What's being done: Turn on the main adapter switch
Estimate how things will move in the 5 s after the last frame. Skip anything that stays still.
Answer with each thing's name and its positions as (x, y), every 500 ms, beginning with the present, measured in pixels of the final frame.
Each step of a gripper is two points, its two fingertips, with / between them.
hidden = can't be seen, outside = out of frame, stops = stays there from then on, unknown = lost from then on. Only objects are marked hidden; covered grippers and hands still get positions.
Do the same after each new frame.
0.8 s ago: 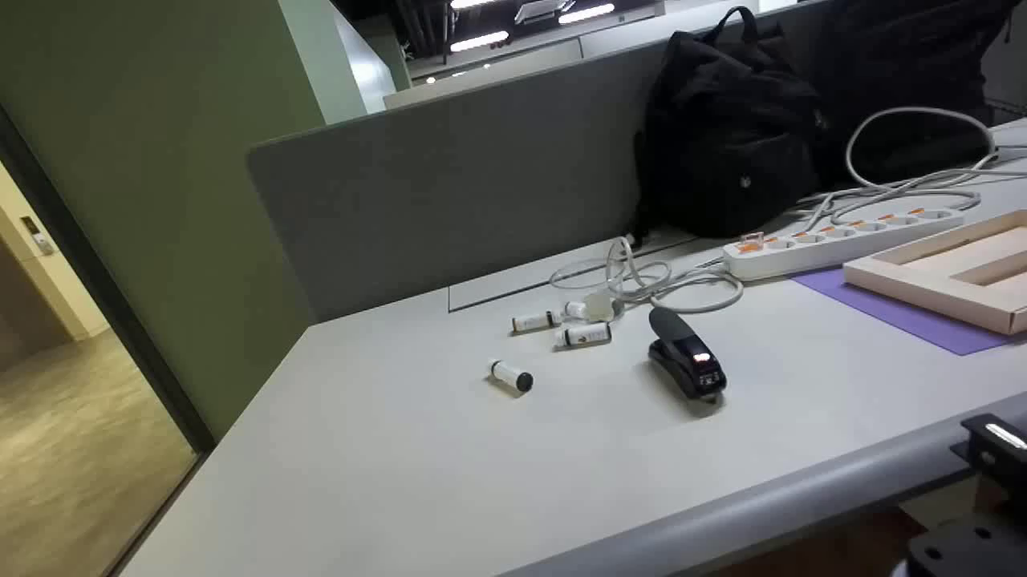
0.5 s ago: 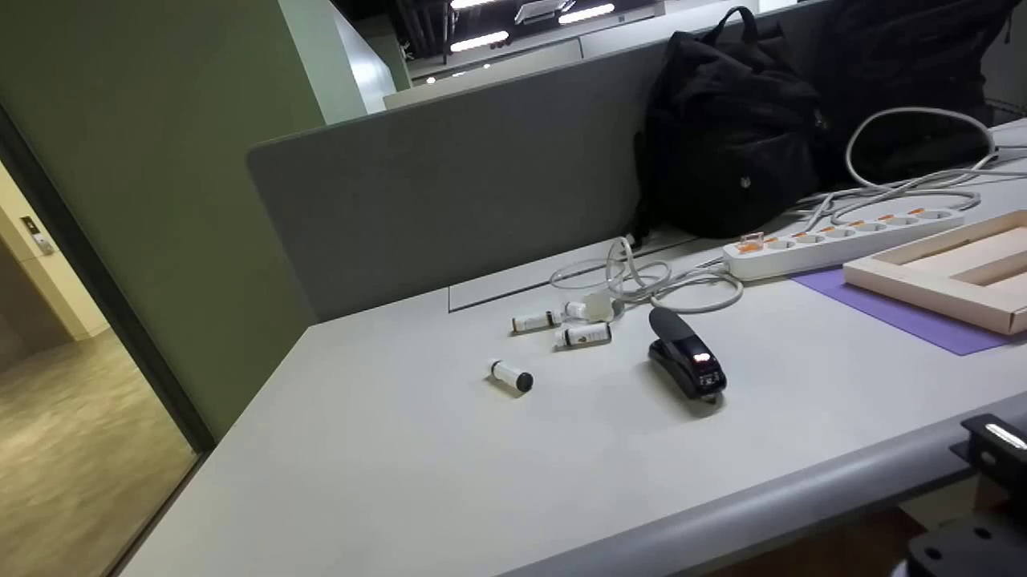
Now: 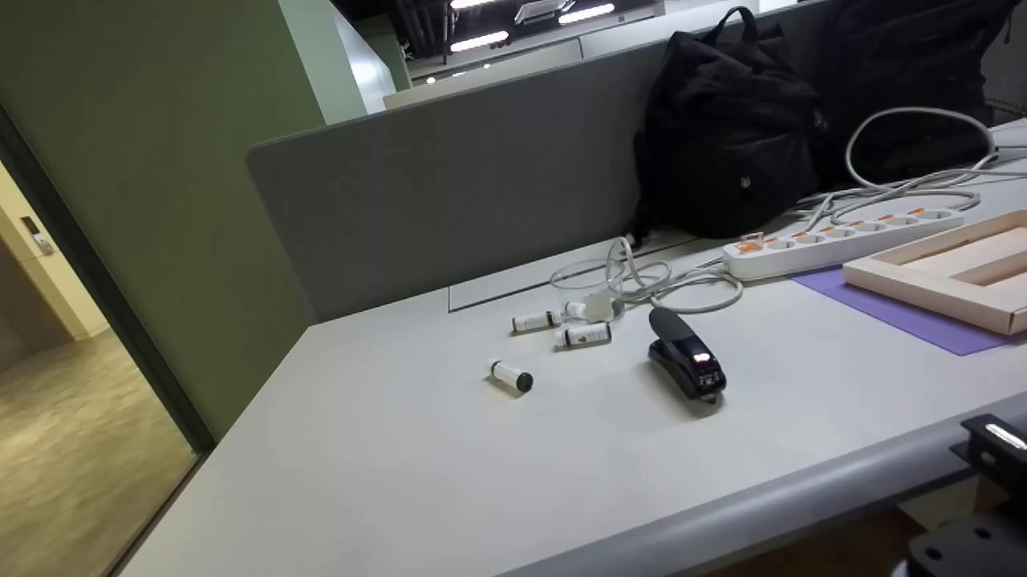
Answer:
robot gripper: outside outside (743, 90)/(809, 80) (728, 95)/(792, 83) (728, 130)/(776, 117) (741, 182)/(763, 173) (743, 202)/(762, 194) (746, 232)/(756, 229) (747, 242)/(757, 238) stops

